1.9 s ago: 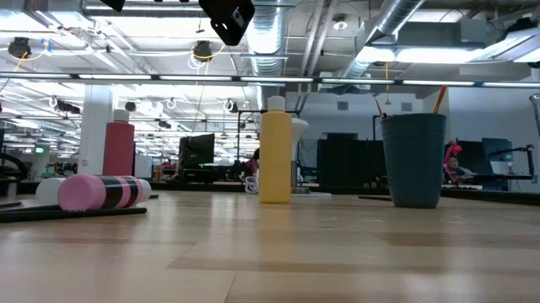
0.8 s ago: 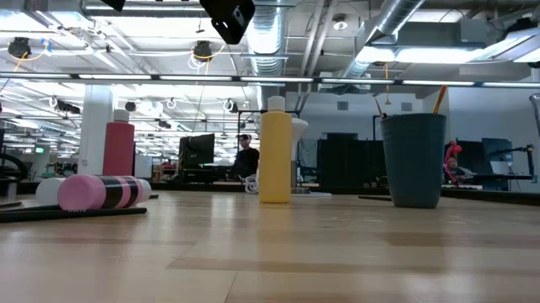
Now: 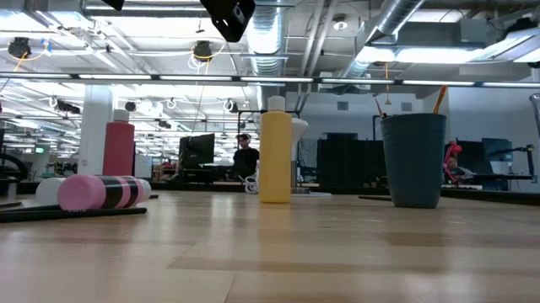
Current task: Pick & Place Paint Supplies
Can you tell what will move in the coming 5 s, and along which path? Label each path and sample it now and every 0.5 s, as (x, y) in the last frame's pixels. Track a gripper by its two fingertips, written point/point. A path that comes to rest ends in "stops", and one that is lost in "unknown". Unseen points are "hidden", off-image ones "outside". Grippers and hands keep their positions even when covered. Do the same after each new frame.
robot's left gripper: outside outside outside outside outside outside outside outside outside (151, 91)/(155, 72) (105, 140)/(110, 135)

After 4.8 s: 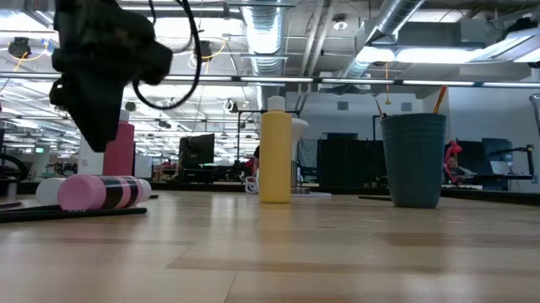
pink paint bottle with black label: (103, 192) (103, 192) (103, 192) (102, 192) (101, 192) (101, 192) (102, 192) (117, 189) (145, 119) (156, 0) (155, 0)
robot's left gripper: (101, 147)/(107, 141) (126, 118)/(129, 107) (91, 171)/(92, 170) (128, 121)/(130, 118) (86, 152)/(101, 143) (81, 179)/(95, 175) (66, 203)/(78, 205) (65, 203)/(69, 204) (107, 138)/(111, 133) (141, 9)/outside (155, 3)/outside

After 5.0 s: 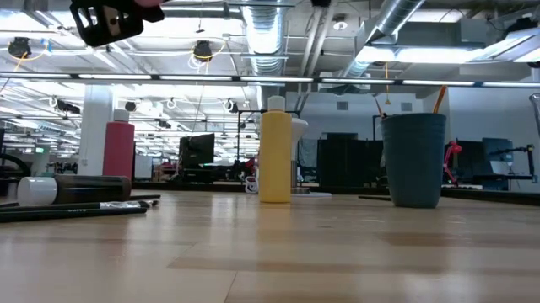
pink paint bottle with black label: (155, 0) (163, 0) (171, 0) (203, 1) (214, 0) (221, 0) (218, 0) (238, 8) (272, 20) hidden hidden
robot's left gripper: (155, 3)/outside (161, 4)/outside (165, 6)/outside (202, 24)/(202, 3) (205, 19)/outside (218, 17)/outside (216, 14)/outside outside outside outside outside
robot's right gripper: outside outside outside outside outside outside/(244, 4) outside outside outside/(349, 7) outside outside

